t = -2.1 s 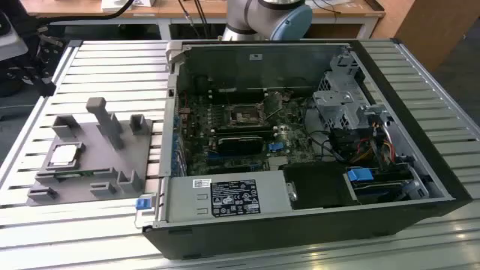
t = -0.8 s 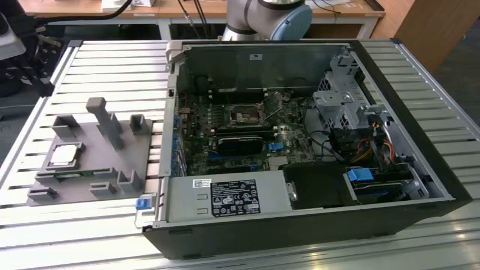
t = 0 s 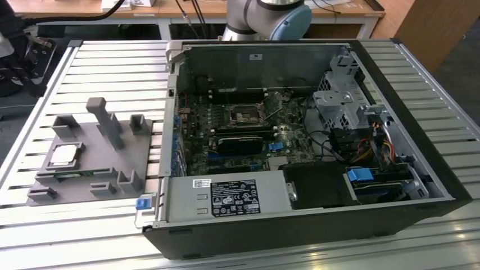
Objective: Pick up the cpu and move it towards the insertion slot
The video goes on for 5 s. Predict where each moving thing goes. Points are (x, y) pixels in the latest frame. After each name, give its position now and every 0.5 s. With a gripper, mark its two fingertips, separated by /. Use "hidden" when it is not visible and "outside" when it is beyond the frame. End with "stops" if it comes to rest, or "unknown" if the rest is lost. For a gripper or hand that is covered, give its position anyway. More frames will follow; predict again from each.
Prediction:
gripper: (38, 92)/(38, 92) (34, 93)/(34, 93) (33, 94)/(32, 94) (28, 96)/(28, 96) (25, 99)/(25, 99) (30, 102)/(21, 103) (37, 106)/(18, 107) (45, 108)/(11, 109) (49, 111)/(11, 113) (50, 114)/(12, 116) (51, 117)/(14, 119)

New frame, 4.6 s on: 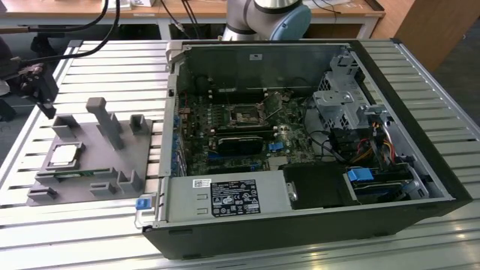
gripper: (50, 115)/(12, 117) (52, 118)/(15, 120) (54, 121)/(18, 124) (56, 125)/(20, 128) (58, 128)/(23, 131) (60, 131)/(25, 134) (63, 134)/(28, 137) (65, 137)/(31, 140) (66, 139)/(32, 142) (68, 141)/(34, 144) (69, 143)/(36, 146)

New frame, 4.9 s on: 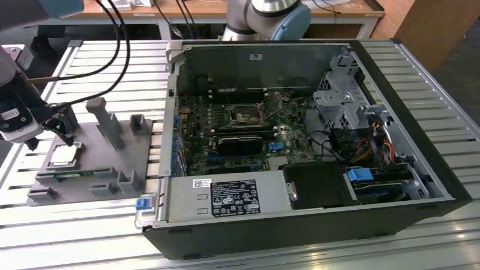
gripper: (69, 142)/(36, 145) (71, 144)/(38, 147) (72, 146)/(40, 149) (73, 148)/(41, 151) (75, 149)/(43, 152) (76, 150)/(44, 153) (76, 151)/(45, 154) (77, 152)/(47, 155) (78, 153)/(48, 156) (78, 154)/(48, 156) (75, 154)/(52, 156)

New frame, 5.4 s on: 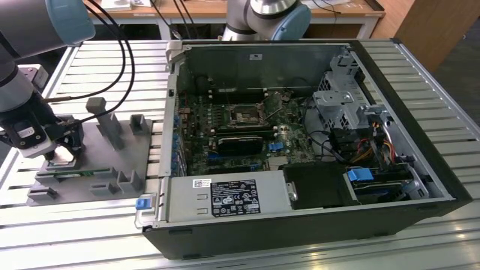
silver square CPU: (63, 154) (63, 154) (63, 154) (62, 153) (61, 152) (60, 151) (59, 150) (59, 149) (57, 148) stops
gripper: (75, 154)/(52, 156) (75, 155)/(53, 156) (75, 154)/(53, 156) (74, 153)/(52, 155) (73, 152)/(51, 154) (72, 152)/(50, 153) (72, 151)/(49, 153) (71, 150)/(49, 152) (70, 149)/(47, 151) stops

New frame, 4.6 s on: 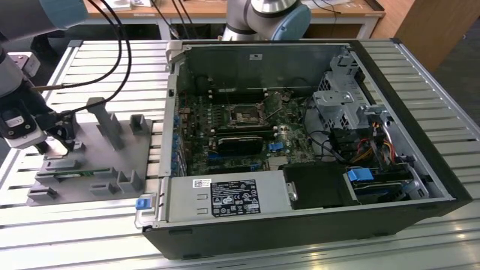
silver square CPU: (55, 147) (54, 146) (53, 145) (52, 144) (51, 143) (50, 142) (49, 141) (48, 139) (47, 138) stops
gripper: (69, 148)/(46, 149) (68, 146)/(45, 148) (67, 145)/(44, 147) (66, 144)/(43, 146) (65, 143)/(41, 145) (64, 142)/(40, 144) (63, 141)/(39, 142) (62, 139)/(38, 141) (61, 138)/(37, 140) stops

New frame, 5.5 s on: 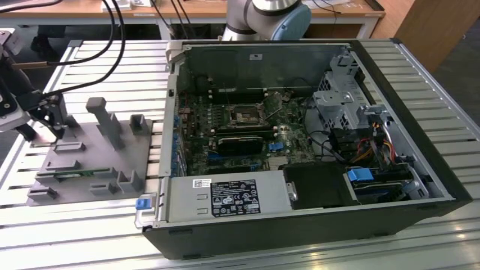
silver square CPU: (43, 134) (42, 133) (41, 132) (40, 130) (38, 129) (37, 128) (36, 126) (35, 125) (33, 124) (32, 122) (31, 121)
gripper: (58, 135)/(33, 136) (57, 134)/(32, 135) (56, 132)/(31, 134) (55, 131)/(29, 133) (54, 130)/(28, 131) (52, 128)/(26, 130) (51, 127)/(25, 128) (50, 125)/(24, 127) (48, 124)/(22, 125) (47, 122)/(21, 124) (46, 121)/(19, 122)

